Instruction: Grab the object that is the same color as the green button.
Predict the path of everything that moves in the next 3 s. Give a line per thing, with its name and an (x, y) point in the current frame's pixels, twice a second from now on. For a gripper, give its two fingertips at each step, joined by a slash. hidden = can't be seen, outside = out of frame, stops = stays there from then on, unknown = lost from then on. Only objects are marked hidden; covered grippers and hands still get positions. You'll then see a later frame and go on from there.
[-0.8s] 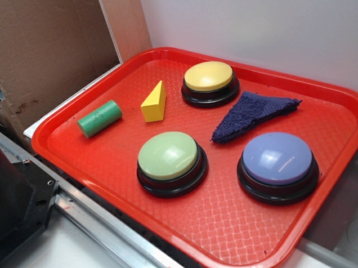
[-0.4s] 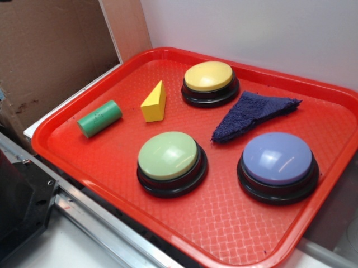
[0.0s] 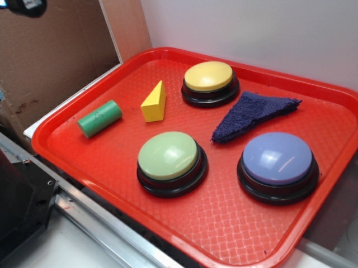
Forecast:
green cylinder block: (100, 119) (100, 119) (100, 119) (101, 121) (104, 125) (104, 124) (90, 79)
robot's right gripper: (8, 8)/(35, 12) (31, 54)/(56, 62) (62, 79)/(84, 92) (96, 110)/(116, 128) (95, 117)/(115, 134) (95, 128)/(109, 140) (78, 86)/(95, 96)

